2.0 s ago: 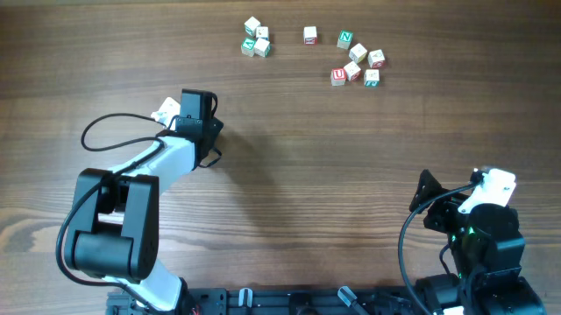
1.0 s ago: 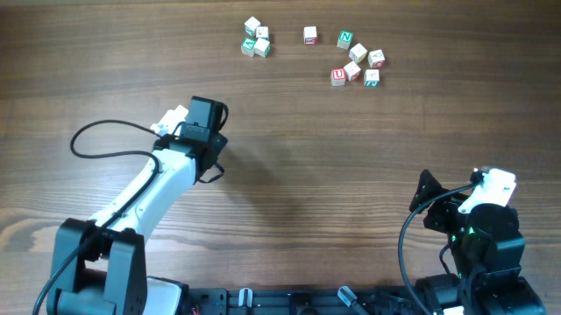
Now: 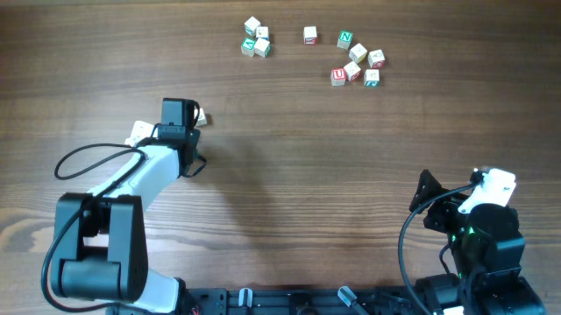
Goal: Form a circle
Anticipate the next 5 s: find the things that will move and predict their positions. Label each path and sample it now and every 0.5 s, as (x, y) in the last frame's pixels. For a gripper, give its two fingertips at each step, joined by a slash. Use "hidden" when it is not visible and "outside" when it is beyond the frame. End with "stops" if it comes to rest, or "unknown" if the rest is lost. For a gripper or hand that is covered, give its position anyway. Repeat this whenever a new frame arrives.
robot's left gripper: (179, 147)/(179, 147) (175, 145)/(175, 145) (173, 142)/(173, 142) (175, 141)/(176, 141) (176, 138)/(176, 138) (185, 151)/(185, 151) (194, 135)/(195, 135) (200, 139)/(200, 139) (212, 92)/(212, 92) (194, 106)/(194, 106) (196, 121)/(197, 121)

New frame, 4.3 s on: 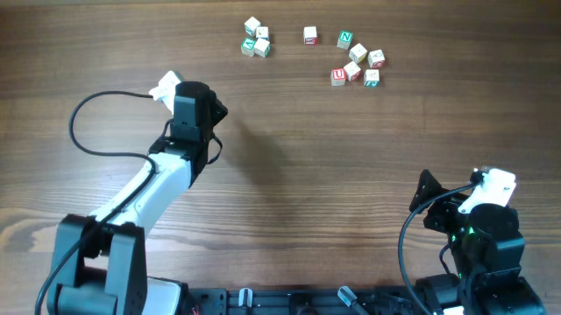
robot's left gripper: (205, 99)/(205, 99) (192, 118)/(192, 118) (192, 131)/(195, 128) (182, 142)/(196, 131) (181, 138)/(197, 127) (185, 138)/(196, 131) (185, 143)/(194, 137) (183, 145)/(194, 143) (172, 144)/(192, 140) (165, 118)/(190, 113) (183, 106)/(201, 103)

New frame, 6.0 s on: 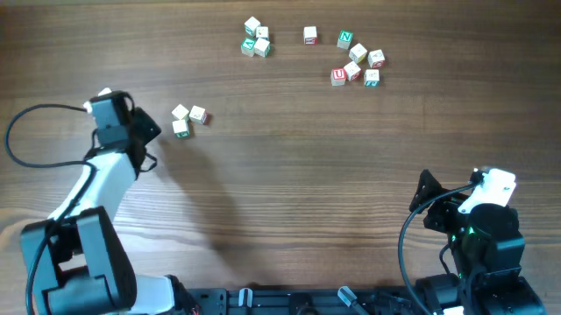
robot's left gripper: (138, 125)/(138, 125) (167, 131)/(167, 131) (165, 121)/(165, 121) (170, 123)/(170, 123) (172, 122)/(172, 122) (172, 122)/(172, 122) (172, 121)/(172, 121) (172, 121)/(172, 121) (173, 123)/(173, 123) (153, 132)/(153, 132) (208, 81)/(208, 81)

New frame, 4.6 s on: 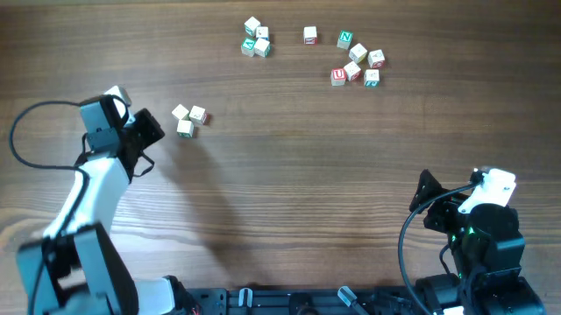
robot's left gripper: (151, 122)/(151, 122) (216, 80)/(216, 80) (221, 69)/(221, 69) (214, 77)/(214, 77) (191, 89)/(191, 89) (195, 99)/(195, 99) (191, 98)/(191, 98) (189, 103)/(189, 103) (195, 105)/(195, 105) stops

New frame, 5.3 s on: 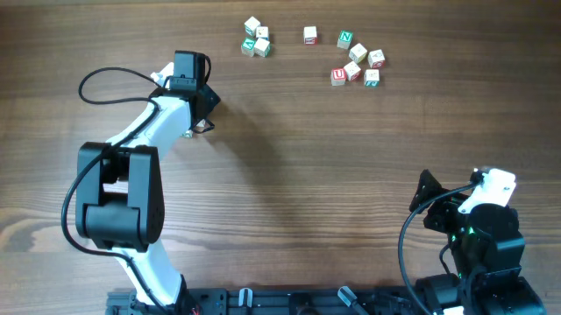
robot's left gripper: (199, 106)/(199, 106) (201, 101)/(201, 101) (213, 108)/(213, 108) (214, 115)/(215, 115) (209, 117)/(209, 117) (208, 114)/(208, 114) (205, 112)/(205, 112) (205, 112)/(205, 112) (199, 108)/(199, 108) (191, 104)/(192, 104) (193, 120)/(193, 120)

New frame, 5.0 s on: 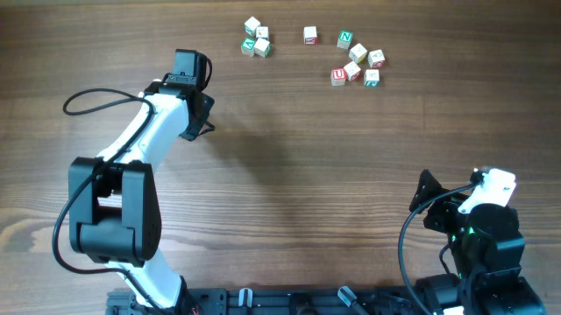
robot's left gripper: (193, 120)/(193, 120) (186, 119)/(186, 119) (185, 119)/(185, 119) (184, 119)/(184, 119) (182, 120)/(182, 120) (182, 118)/(182, 118) (183, 119)/(184, 118) (184, 119)/(184, 119) (182, 108)/(182, 108) (156, 110)/(156, 110) (154, 104)/(154, 104)

